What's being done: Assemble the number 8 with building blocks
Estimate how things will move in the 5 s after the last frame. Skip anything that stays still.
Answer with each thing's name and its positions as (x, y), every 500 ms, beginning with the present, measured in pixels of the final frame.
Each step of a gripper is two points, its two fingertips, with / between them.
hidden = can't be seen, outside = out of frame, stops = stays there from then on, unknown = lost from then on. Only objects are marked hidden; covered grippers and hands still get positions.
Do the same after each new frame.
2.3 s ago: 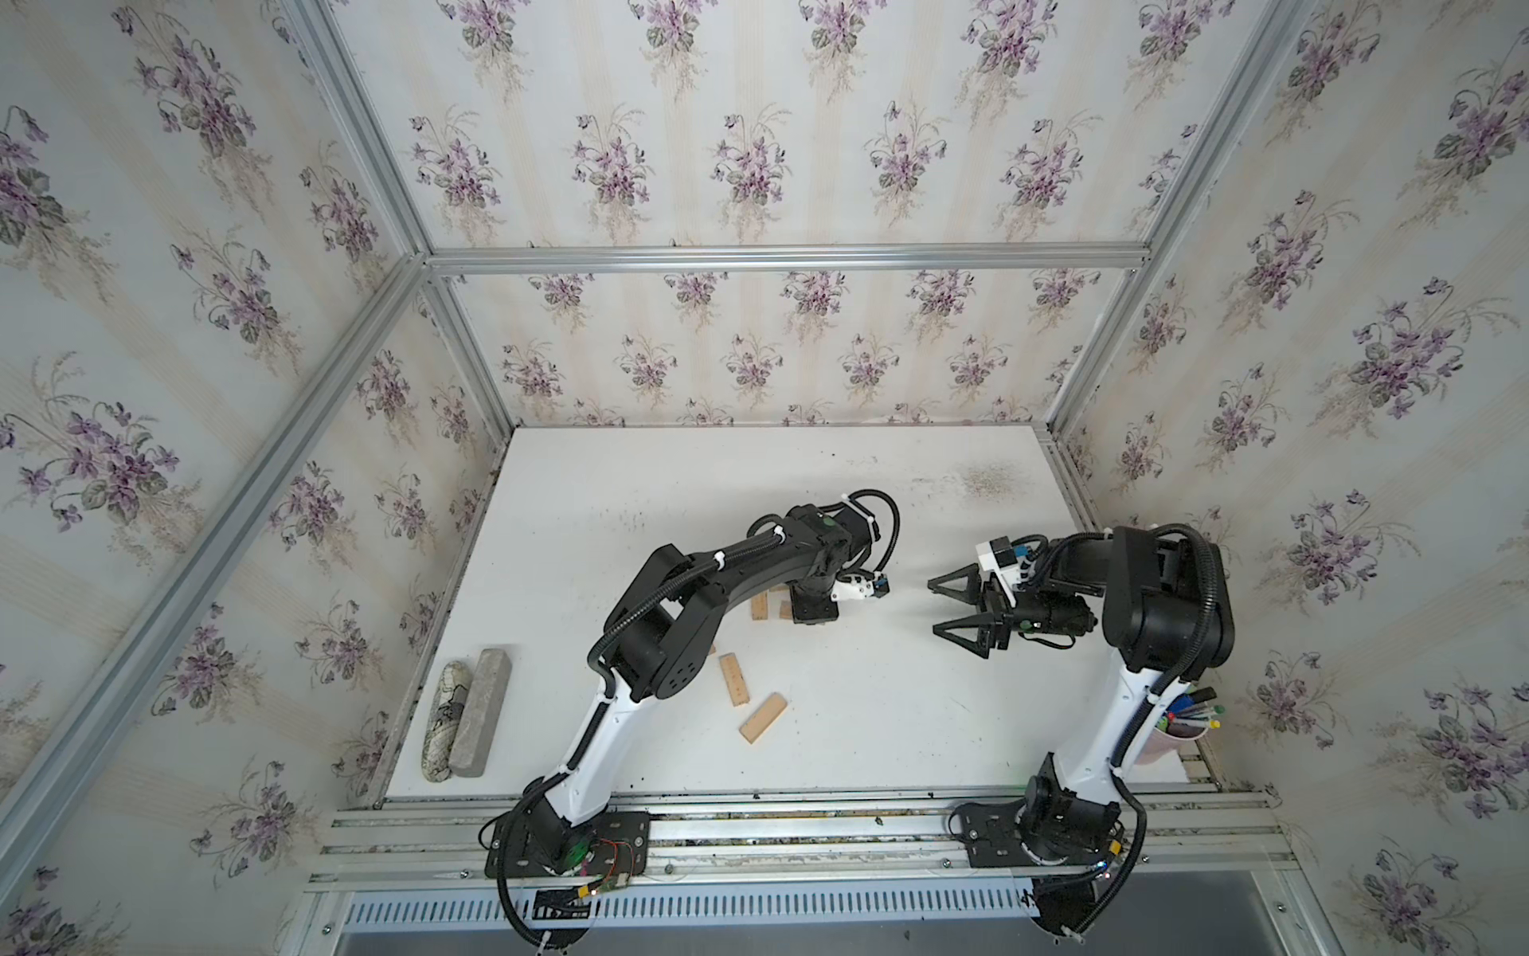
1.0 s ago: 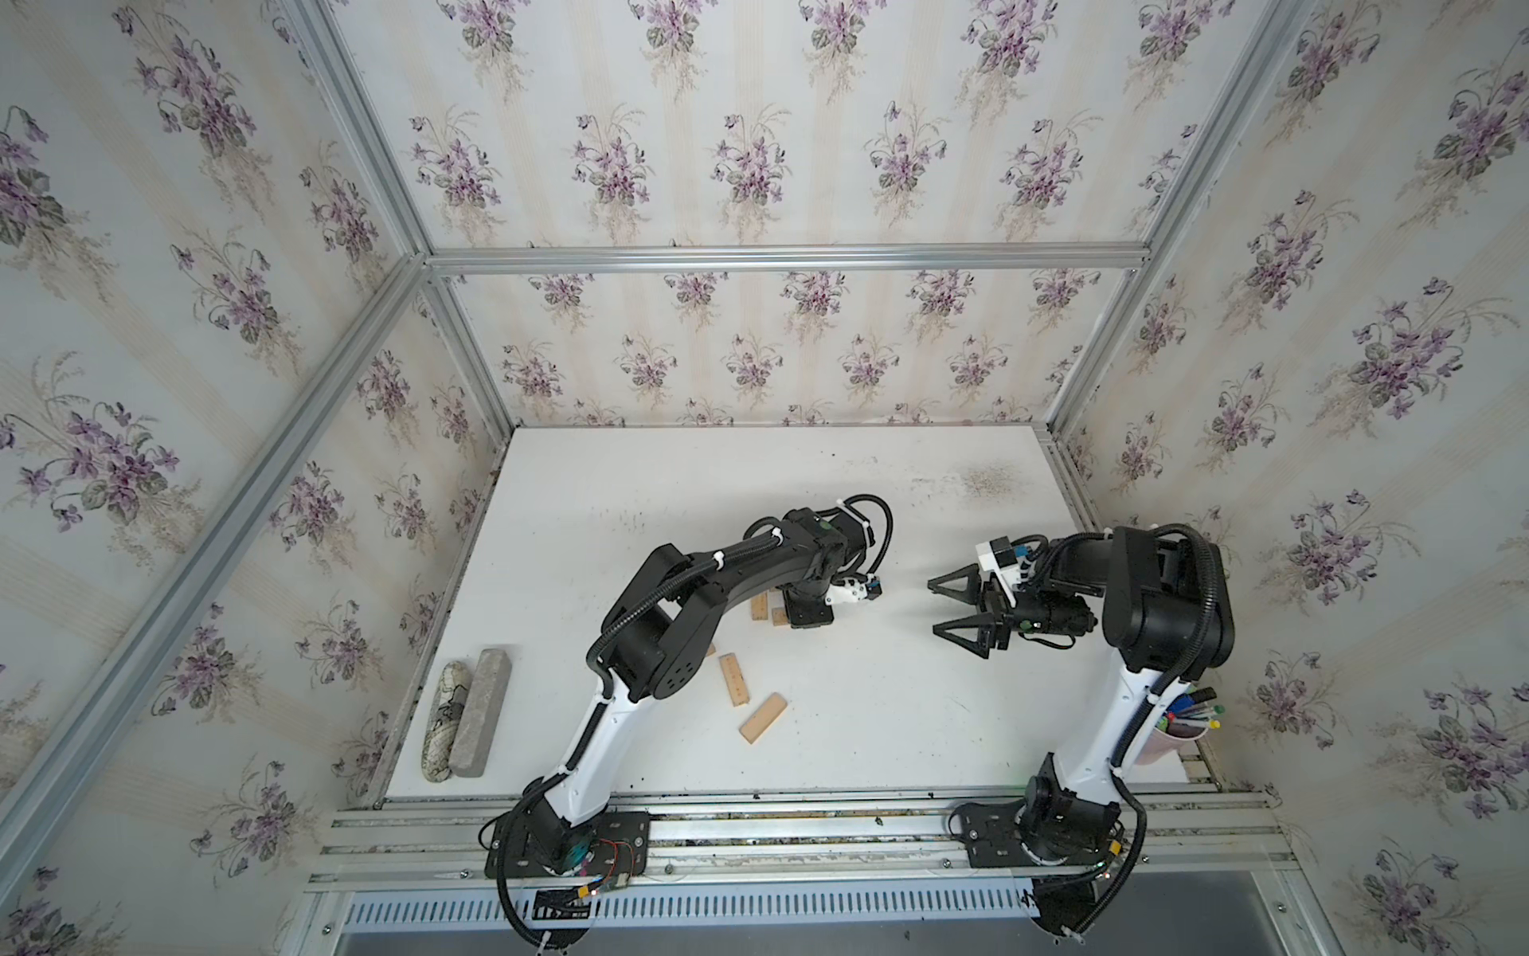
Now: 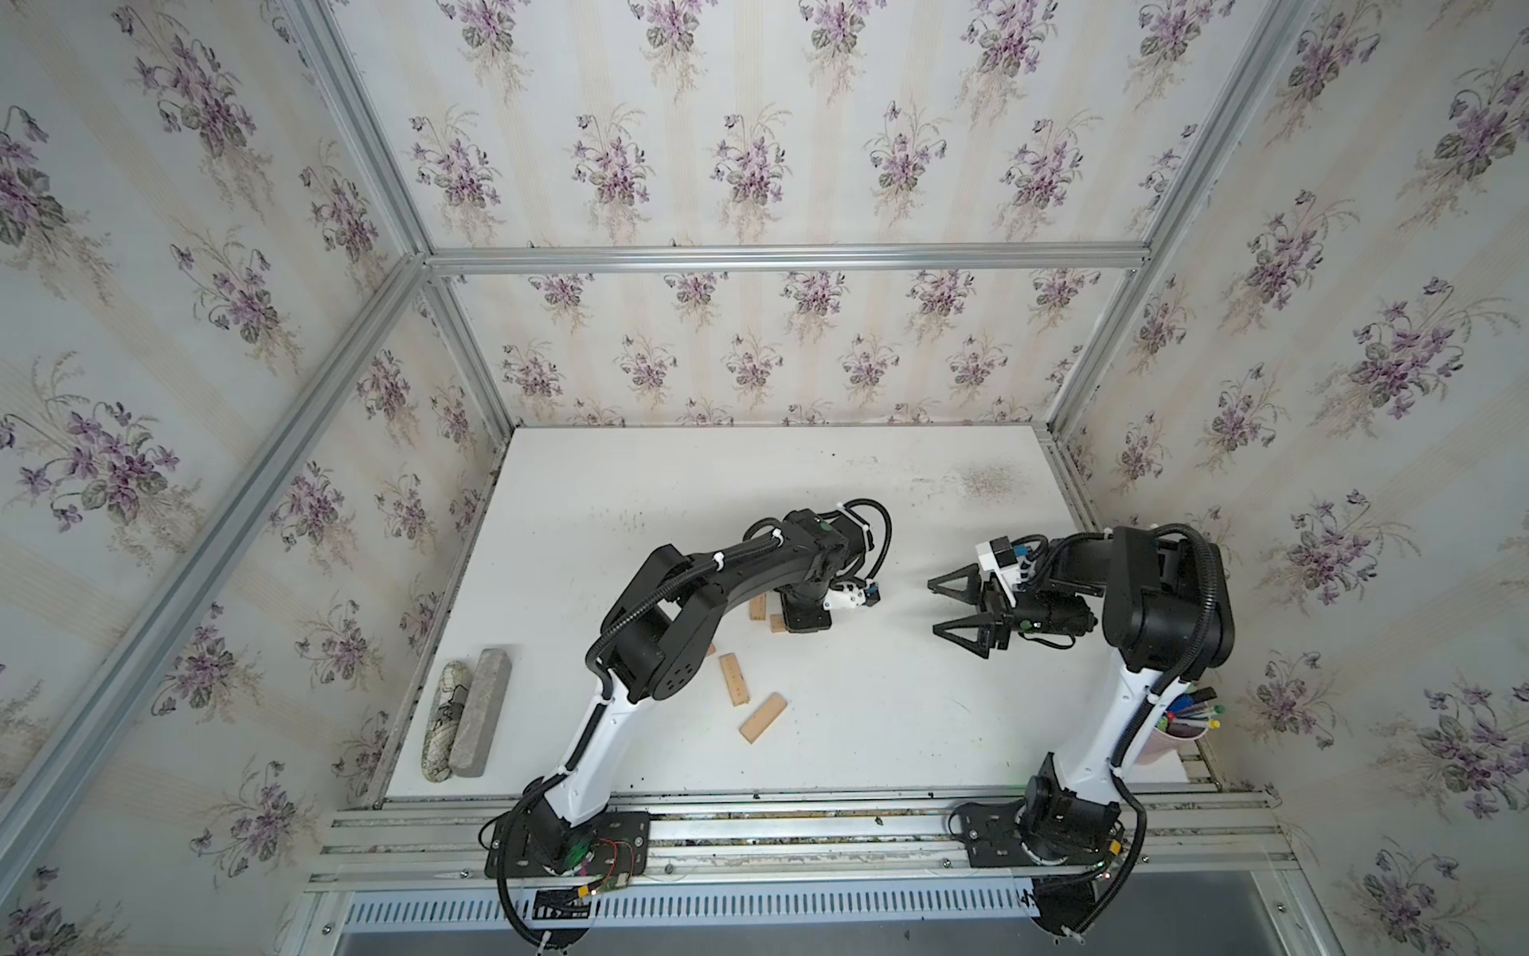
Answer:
left gripper: (803, 609)/(805, 631) (798, 608)/(800, 631) (794, 607)/(797, 630) (793, 606)/(796, 629) (793, 602)/(796, 629) (800, 588)/(803, 617) (782, 594)/(789, 621) (737, 601)/(749, 626) (713, 586)/(725, 610) (707, 577)/(715, 601) (699, 574)/(708, 598)

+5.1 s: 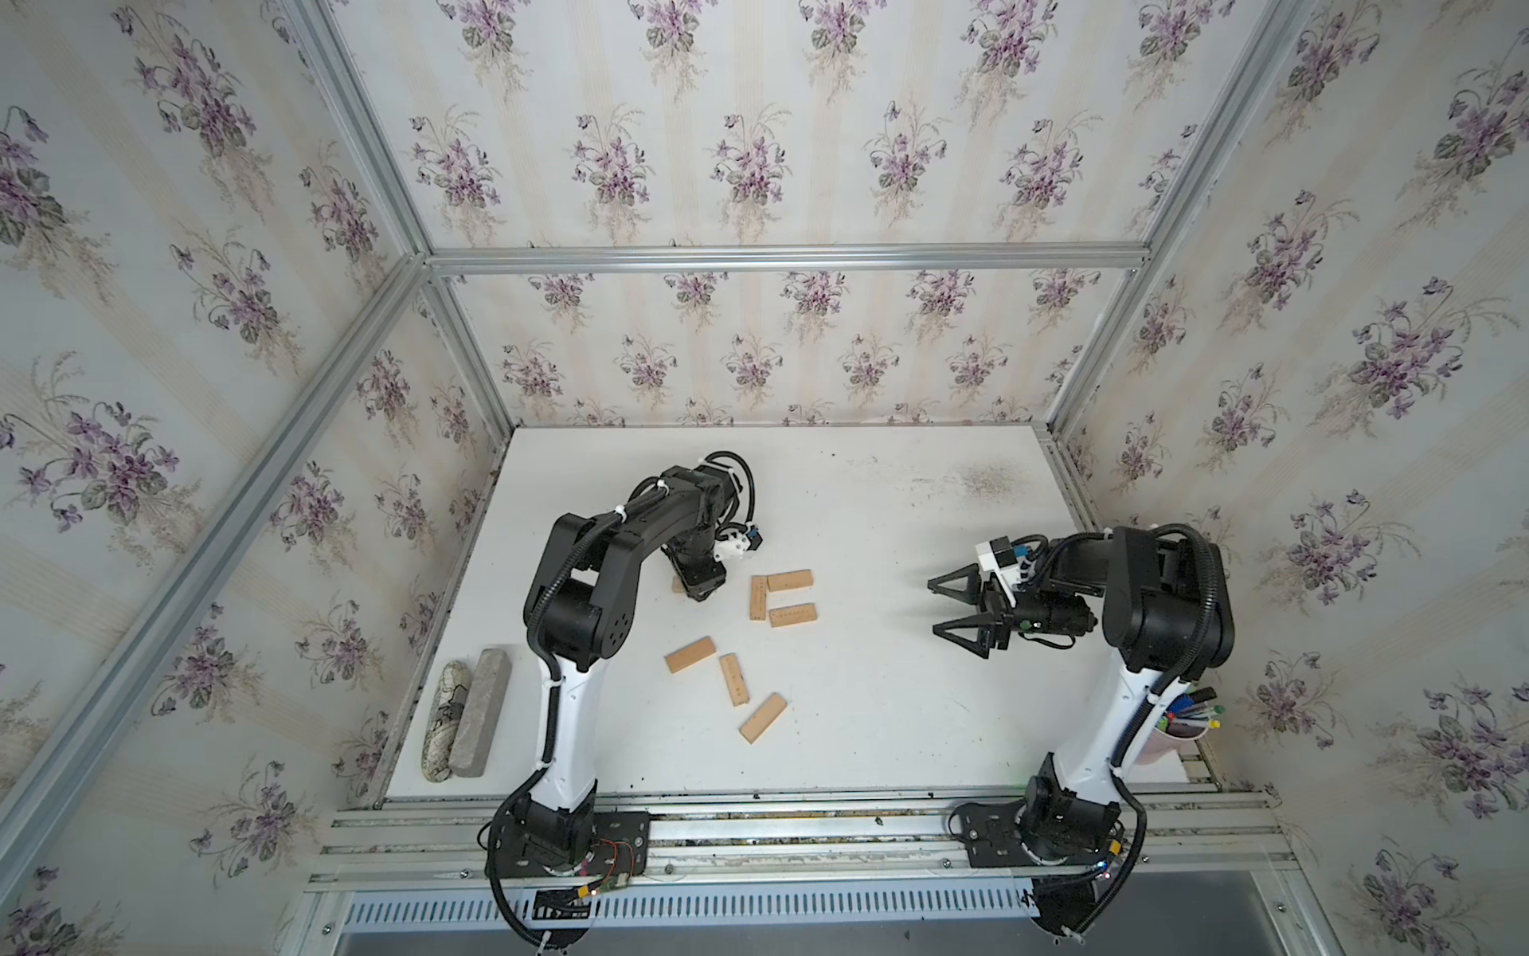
wooden block: (695, 588) (698, 590) (714, 602) (725, 605) (730, 605) (733, 605) (726, 603) (727, 604) (744, 623) (767, 648) (764, 645)
left gripper: (698, 574)/(707, 597) (700, 576)/(712, 595) (712, 588)/(731, 602) (715, 597)/(739, 604) (721, 597)/(744, 603) (722, 597)/(745, 602) (716, 596)/(738, 598) (718, 597)/(739, 599) (734, 620)/(756, 618) (757, 645)/(781, 643) (755, 643)/(776, 641)

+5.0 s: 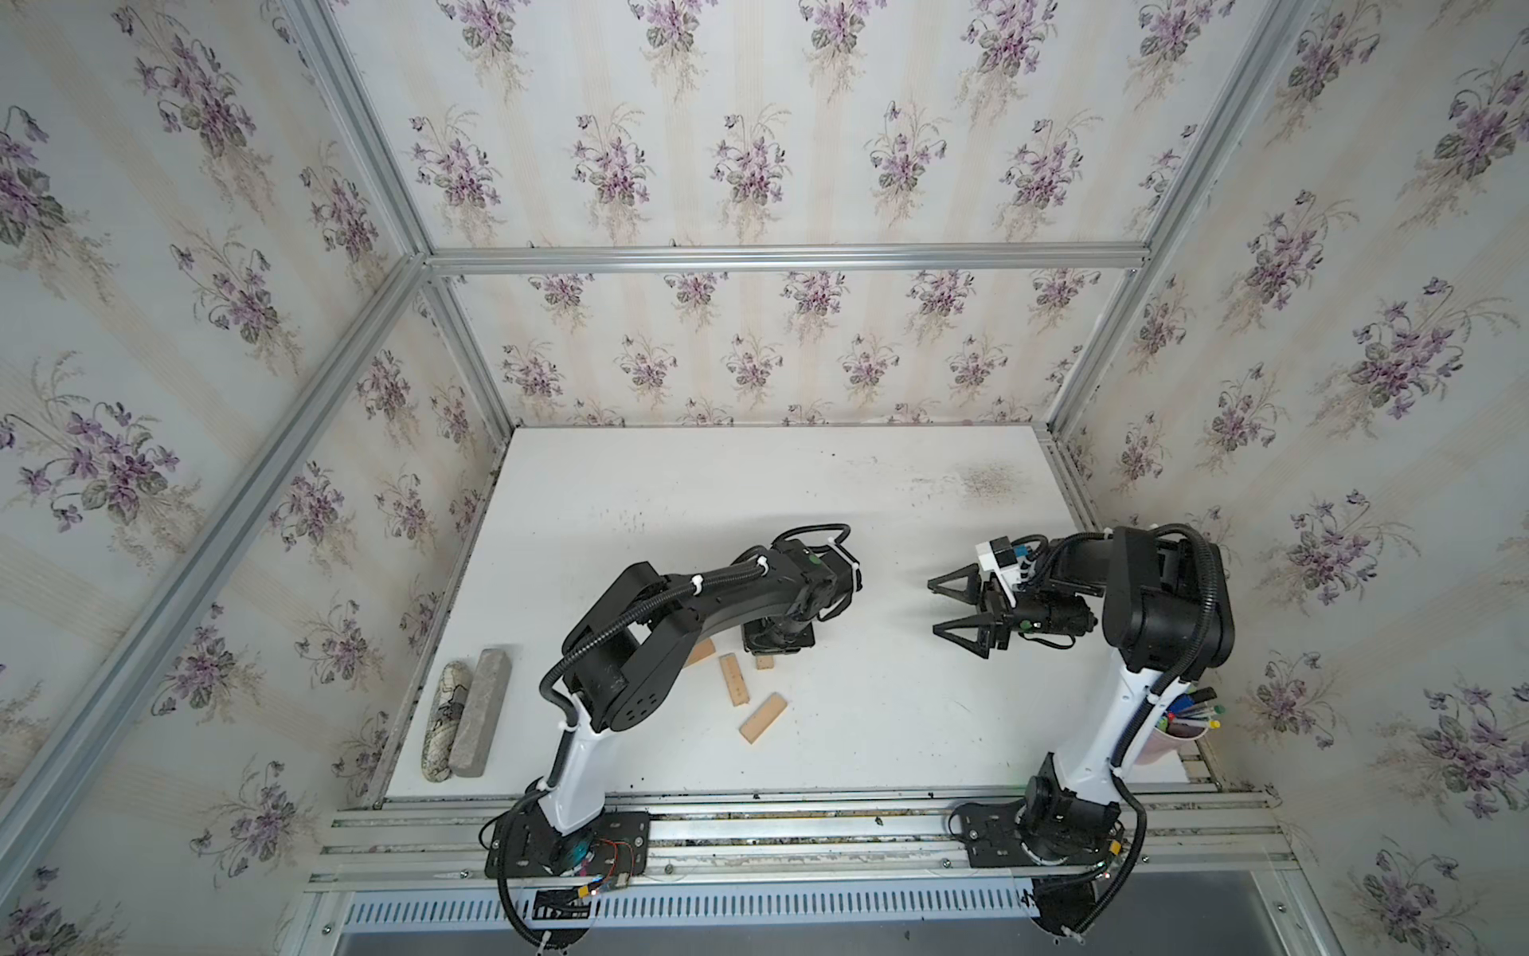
left gripper: (755, 643)/(776, 641) (757, 641)/(779, 638) (754, 639)/(780, 636) (751, 630)/(783, 628) (731, 642)/(761, 655) (699, 657)/(724, 677) (697, 656)/(717, 677) (693, 648)/(711, 668) (687, 639)/(704, 658) stops

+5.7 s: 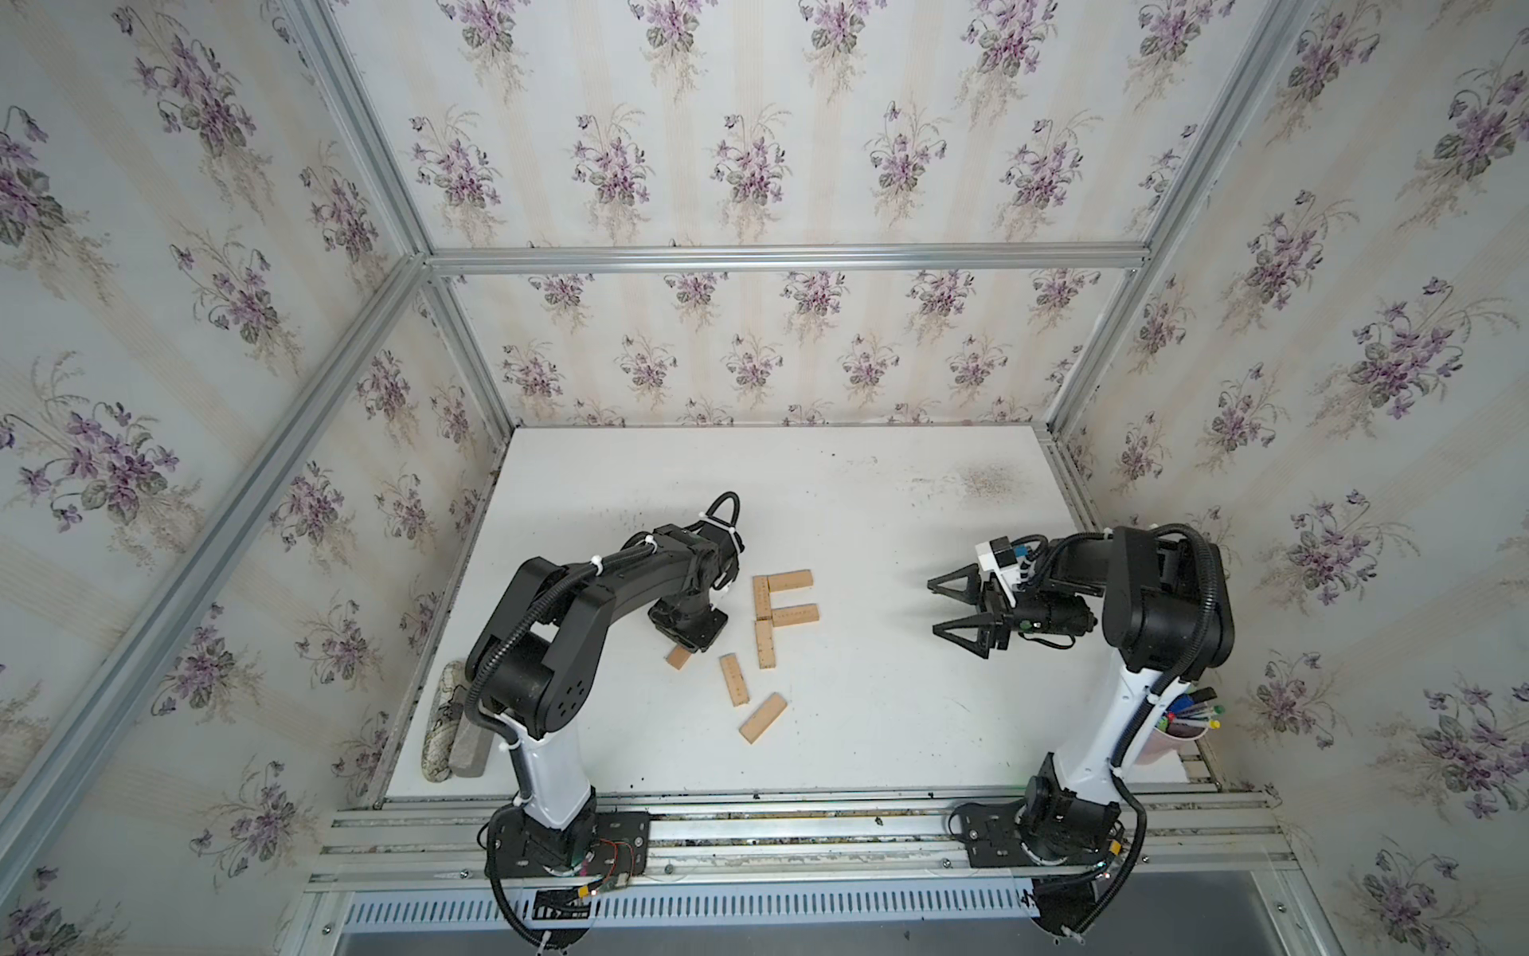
wooden block: (688, 648) (707, 610) (745, 591) (797, 584) (819, 586) stops
left gripper: (683, 631)/(700, 648) (702, 595)/(721, 610) (739, 582)/(760, 590) (788, 583)/(811, 582) (810, 586)/(831, 583) (810, 587)/(834, 584) (811, 590)/(835, 587) (811, 593)/(836, 590) (809, 592)/(837, 589) (800, 593)/(834, 591) (767, 626)/(803, 630)

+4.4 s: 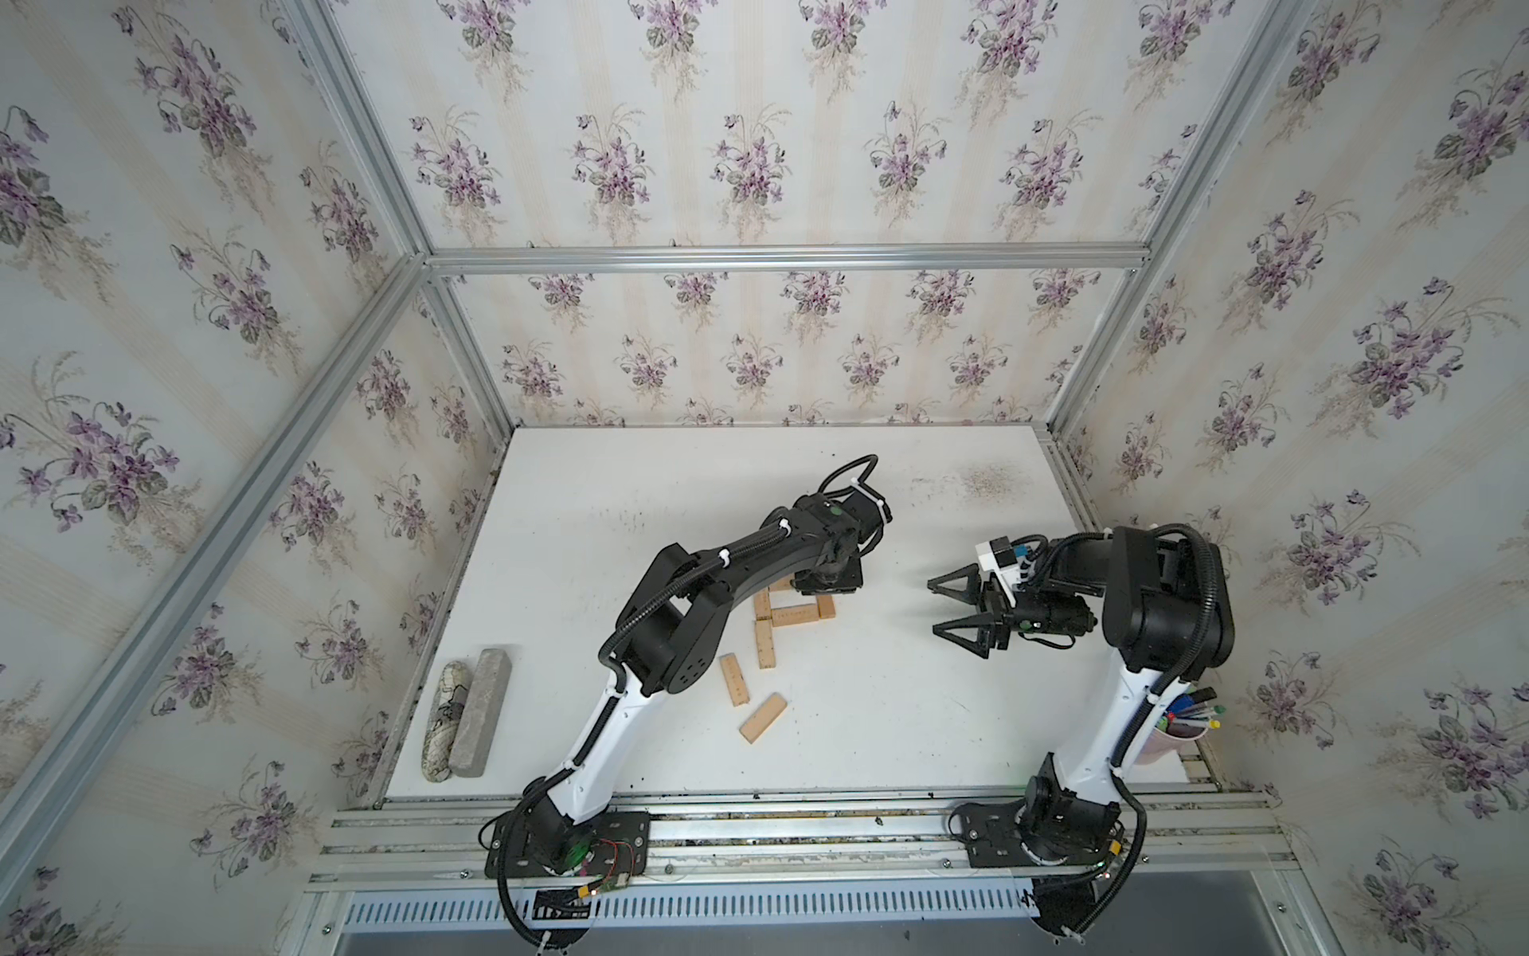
wooden block: (762, 717) (762, 717) (762, 717) (762, 717) (759, 717) (759, 718) (763, 719) (783, 709) (801, 696) (803, 691) (807, 681)
left gripper: (807, 588)/(841, 586) (772, 612)/(807, 614) (750, 681)/(784, 693) (772, 700)/(798, 722) (756, 700)/(781, 722) (753, 703)/(774, 722) (759, 704)/(777, 722) (785, 694)/(797, 716) (807, 681)/(812, 705) (810, 676)/(812, 700) (812, 667)/(815, 691)

